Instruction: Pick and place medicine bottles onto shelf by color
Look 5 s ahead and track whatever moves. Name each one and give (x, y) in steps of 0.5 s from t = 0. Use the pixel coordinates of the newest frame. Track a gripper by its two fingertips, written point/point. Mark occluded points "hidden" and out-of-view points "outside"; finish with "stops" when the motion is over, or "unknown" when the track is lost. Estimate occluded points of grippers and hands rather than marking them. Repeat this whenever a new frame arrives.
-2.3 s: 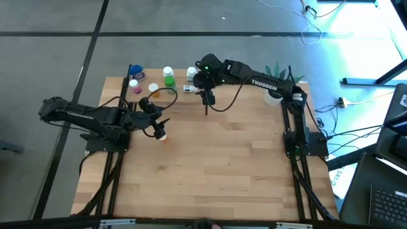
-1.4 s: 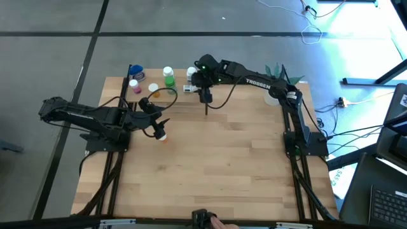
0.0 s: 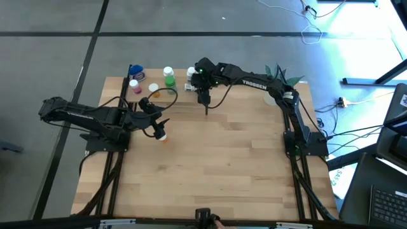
white medicine bottle: (192, 87) (190, 94) (188, 100) (185, 106) hidden hidden (228, 129) (239, 141) (239, 141) (240, 142) (244, 145)
robot's left gripper: (165, 108)/(170, 118) (165, 108)/(170, 118) (167, 107)/(171, 118) (177, 106)/(179, 118) (176, 104)/(179, 116) (177, 108)/(179, 120) (178, 119)/(178, 132) stops
robot's right gripper: (196, 91)/(197, 85) (197, 94)/(197, 88) (193, 104)/(193, 97) (191, 110)/(190, 103) (204, 113)/(204, 106) (215, 124)/(217, 117) (228, 135)/(231, 129) (241, 146)/(244, 140) stops

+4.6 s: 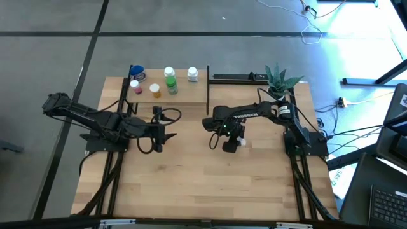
robot's left gripper: (177, 121)/(177, 133) (177, 121)/(177, 133) (178, 121)/(179, 133) (193, 124)/(193, 136) (210, 134)/(211, 146) (219, 139)/(219, 150) (222, 139)/(222, 151) (221, 147)/(221, 158) (221, 151)/(220, 163) stops
robot's right gripper: (240, 146)/(243, 139) (240, 146)/(243, 138) (233, 138)/(235, 130) (230, 133)/(232, 124) (235, 136)/(236, 125) (236, 143)/(235, 131) (242, 142)/(241, 131) (251, 148)/(252, 139) (254, 141)/(257, 133) (252, 141)/(255, 133) (247, 141)/(249, 133)

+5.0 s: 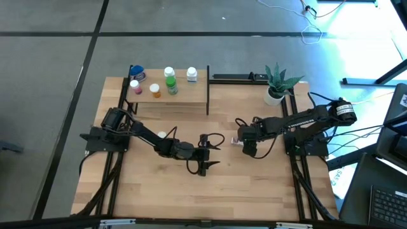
white medicine bottle: (238, 141) (238, 142) (234, 147) (231, 155) (232, 162) (233, 169) (236, 176) (239, 182) (240, 188) stops
robot's left gripper: (221, 150)/(220, 161) (221, 149)/(220, 160) (221, 146)/(220, 157) (221, 144)/(221, 155) (225, 147)/(225, 158) (228, 150)/(229, 161) (226, 152)/(228, 163) (224, 154)/(227, 165) (224, 155)/(227, 166) (224, 155)/(227, 166) (223, 159)/(226, 170)
robot's right gripper: (247, 141)/(249, 133) (249, 141)/(252, 134) (239, 144)/(242, 137) (234, 144)/(237, 136) (240, 142)/(242, 133) (249, 145)/(250, 135) (251, 164)/(250, 154) (248, 179)/(245, 170) (243, 189)/(240, 179) (244, 194)/(241, 185) (241, 190)/(239, 183)

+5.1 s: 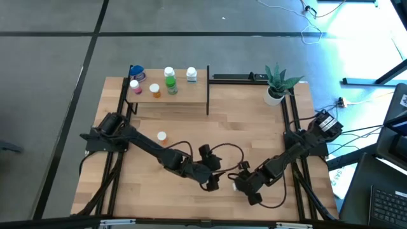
white medicine bottle: (239, 186) (243, 180) (251, 177) (258, 175) (261, 176) (258, 176) stops
robot's left gripper: (223, 160)/(225, 172) (219, 167)/(221, 179) (216, 170)/(216, 182) (215, 170)/(215, 182) (215, 171)/(215, 183) (215, 171)/(215, 183) (215, 171)/(215, 183) (215, 172)/(215, 185) (208, 174)/(209, 187) (185, 165)/(188, 177) (156, 143)/(161, 154)
robot's right gripper: (240, 189)/(238, 182) (235, 178)/(234, 171) (245, 172)/(246, 165) (257, 180)/(260, 174) (261, 180)/(264, 174) (259, 183)/(261, 174) (259, 183)/(261, 174) (251, 178)/(254, 169) (241, 170)/(243, 160) (222, 164)/(222, 153) (208, 163)/(209, 150)

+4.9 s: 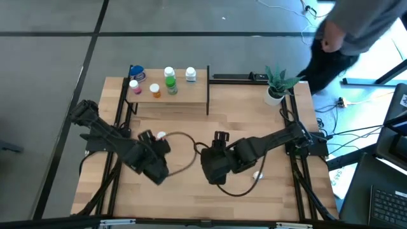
robot's left gripper: (160, 145)/(165, 156) (153, 139)/(158, 150) (159, 134)/(162, 144) (161, 129)/(164, 138) stops
robot's right gripper: (209, 162)/(211, 150) (211, 151)/(213, 137) (215, 153)/(218, 139) (215, 155)/(217, 141) (212, 147)/(215, 134) stops

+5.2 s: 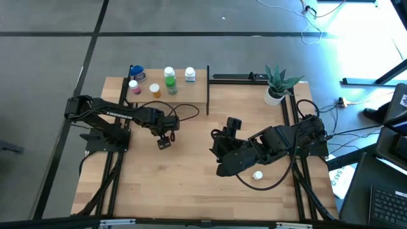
orange bottle with white cap: (163, 137) hidden hidden hidden hidden (175, 105) (169, 103) hidden hidden hidden hidden
robot's left gripper: (162, 129)/(166, 140) (163, 132)/(165, 139) (165, 134)/(167, 141) (159, 123)/(161, 131) (166, 109)/(168, 118) (181, 97)/(182, 106) (168, 98)/(169, 107) (157, 97)/(160, 105) (155, 95)/(158, 102) (156, 92)/(159, 99) (156, 87)/(159, 94)
robot's right gripper: (210, 149)/(213, 135) (210, 149)/(213, 135) (210, 149)/(213, 135) (210, 149)/(213, 135) (210, 149)/(213, 135) (210, 149)/(213, 135) (209, 149)/(212, 136) (209, 157)/(211, 143) stops

